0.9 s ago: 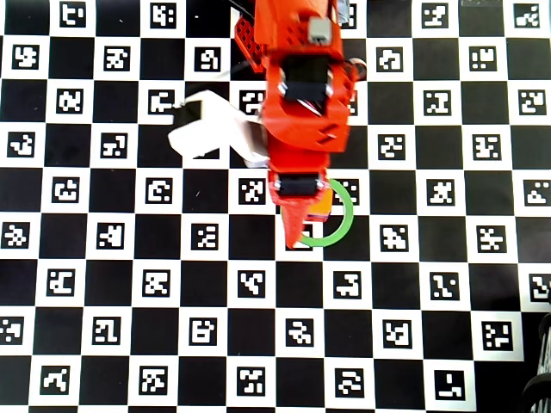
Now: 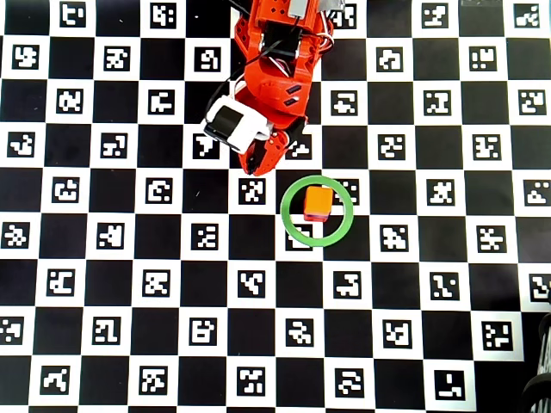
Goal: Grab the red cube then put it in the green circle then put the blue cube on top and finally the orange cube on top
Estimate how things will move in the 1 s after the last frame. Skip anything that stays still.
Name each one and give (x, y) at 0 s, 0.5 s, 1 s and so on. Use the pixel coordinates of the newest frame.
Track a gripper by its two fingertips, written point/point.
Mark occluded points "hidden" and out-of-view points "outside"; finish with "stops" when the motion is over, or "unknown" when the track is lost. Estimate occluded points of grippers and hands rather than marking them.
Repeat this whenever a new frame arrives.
red robot gripper: (250, 173)/(256, 175) (275, 154)/(280, 155) (283, 152)/(289, 152)

